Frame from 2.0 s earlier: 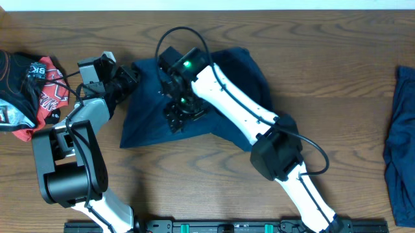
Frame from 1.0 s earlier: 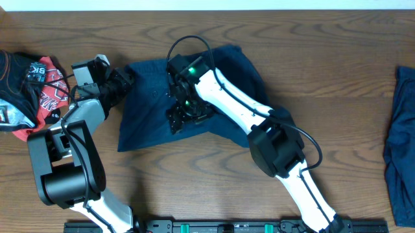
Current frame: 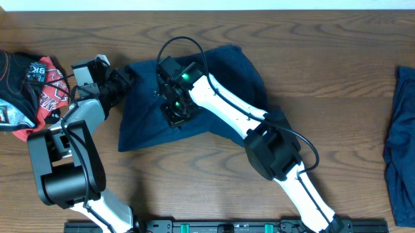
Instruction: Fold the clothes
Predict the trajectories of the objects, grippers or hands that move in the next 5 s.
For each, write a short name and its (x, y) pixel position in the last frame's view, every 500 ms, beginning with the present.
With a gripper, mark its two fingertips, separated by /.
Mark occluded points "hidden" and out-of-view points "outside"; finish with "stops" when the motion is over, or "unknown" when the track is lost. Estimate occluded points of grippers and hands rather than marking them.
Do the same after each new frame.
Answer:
navy blue shorts: (197, 100) (214, 94) (231, 75) (209, 61) (186, 85) (173, 104) stops
robot's left gripper: (132, 77)/(132, 76) (133, 78)/(133, 78) (133, 53)/(133, 53) (117, 44)/(117, 44) (108, 66)/(109, 65) (113, 67)/(113, 66) (117, 68)/(118, 68) (116, 62)/(117, 61) stops
robot's right gripper: (173, 125)/(173, 125) (214, 57)/(214, 57) (279, 23)/(279, 23) (315, 19)/(315, 19) (374, 4)/(374, 4) (272, 58)/(272, 58) (234, 109)/(234, 109) (203, 166)/(221, 150) (195, 185)/(209, 159) (205, 167)/(216, 139) (192, 163)/(203, 134)

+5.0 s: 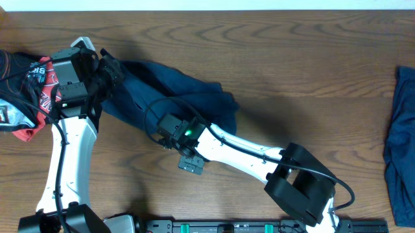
navy blue shorts: (171, 106) (171, 106) (170, 102) (169, 98) (170, 95) (170, 93) (170, 92) (174, 91) (191, 70) (205, 61) (219, 80)
robot's left gripper: (116, 63)/(117, 62) (116, 63)/(117, 62) (116, 63)/(117, 62) (116, 62)/(117, 62) (116, 62)/(117, 62) (116, 62)/(117, 62) (116, 62)/(117, 62) (122, 62)/(123, 61) (136, 52)/(136, 52) (124, 60)/(125, 60) (115, 84)/(116, 84)
robot's right gripper: (192, 163)/(203, 134) (193, 149)/(202, 130) (208, 136)/(220, 116) (224, 125)/(240, 109) (234, 116)/(253, 104) (240, 110)/(258, 102) (240, 105)/(240, 105) (247, 98)/(247, 98) (284, 33)/(284, 33) (322, 13)/(322, 13) (391, 32)/(391, 32)

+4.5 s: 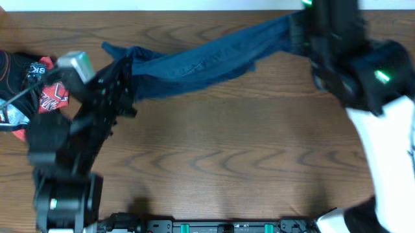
navy blue shorts: (205, 61) (219, 80) (233, 98) (223, 92) (212, 86) (206, 86) (205, 93) (205, 97) (205, 102) (202, 110) (201, 115)
robot's left gripper: (124, 60)/(125, 60) (115, 84)/(116, 84) (128, 54)/(129, 54) (145, 43)/(146, 43) (149, 44)/(149, 44) (137, 29)/(137, 29) (140, 56)/(141, 55) (146, 76)/(147, 75) (149, 101)/(150, 101) (142, 117)/(143, 116) (141, 116)/(142, 116)
robot's right gripper: (322, 13)/(322, 13) (391, 32)/(391, 32) (370, 39)/(370, 39) (294, 28)/(294, 28) (288, 26)/(288, 26) (282, 18)/(282, 18) (271, 56)/(271, 56) (262, 80)/(262, 80) (259, 91)/(259, 91) (260, 124)/(260, 124) (253, 142)/(274, 136)

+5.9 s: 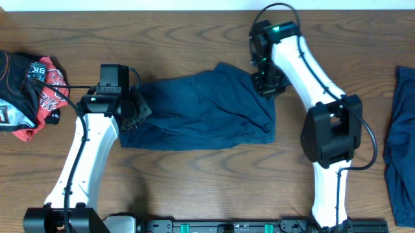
navy blue shorts: (201, 111) (201, 111) (201, 111) (201, 111) (201, 111) (201, 111) (201, 111) (201, 111) (206, 110) (226, 103) (229, 102)
robot's left gripper: (141, 114)/(142, 114) (150, 113)/(150, 113) (150, 130)/(156, 126) (137, 122)/(148, 116) (128, 125)/(139, 118) (123, 126)/(133, 118) (124, 126)/(134, 118) (124, 126)/(134, 118) (124, 126)/(134, 118) (124, 127)/(135, 118) (131, 121)/(147, 108)
robot's right gripper: (268, 97)/(271, 97) (258, 100)/(258, 100) (256, 100)/(256, 100) (257, 95)/(263, 93) (245, 92)/(265, 90) (254, 100)/(272, 100) (260, 90)/(276, 91) (258, 83)/(267, 85) (264, 83)/(264, 83) (295, 68)/(305, 72) (288, 59)/(315, 64)

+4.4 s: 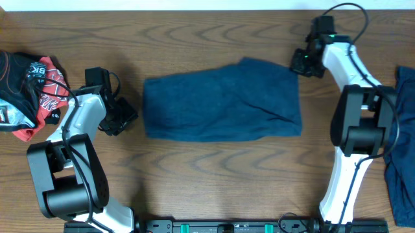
navy blue shorts: (226, 104) (229, 102) (229, 102) (229, 102) (227, 102) (218, 103) (230, 100) (246, 96) (257, 93) (231, 102) (211, 109)
robot's left gripper: (124, 126)/(134, 118) (128, 123)/(145, 111) (145, 114)/(160, 101) (149, 113)/(164, 99) (149, 113)/(164, 98) (149, 113)/(164, 98) (149, 114)/(165, 99) (150, 114)/(165, 99) (150, 114)/(165, 99) (150, 114)/(165, 98) (156, 113)/(160, 109)
robot's right gripper: (299, 70)/(300, 70) (284, 64)/(310, 70) (292, 70)/(321, 76) (282, 109)/(307, 118) (273, 95)/(290, 105) (262, 105)/(267, 108) (272, 108)/(272, 108) (308, 101)/(308, 101) (296, 73)/(296, 73) (230, 92)/(230, 92) (229, 94)/(229, 94)

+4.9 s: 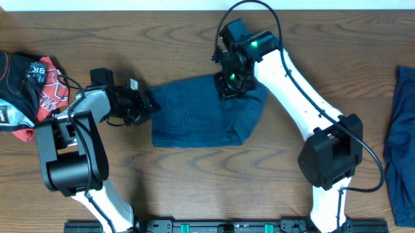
navy blue shorts: (207, 110) (226, 104) (242, 98) (247, 97) (236, 104) (229, 108) (222, 113) (216, 107) (211, 106) (206, 110) (205, 113)
robot's left gripper: (156, 112)/(160, 108) (160, 114)/(172, 103) (165, 114)/(174, 107) (168, 115)/(177, 110) (173, 116)/(179, 113) stops
robot's right gripper: (223, 96)/(223, 96) (263, 83)/(263, 83) (288, 78)/(288, 78) (280, 80)/(280, 80) (250, 92)/(250, 92) (235, 99)/(235, 99) (227, 106)/(227, 106) (217, 78)/(217, 78) (203, 92)/(203, 92) (177, 101)/(193, 91) (194, 91)/(207, 84)

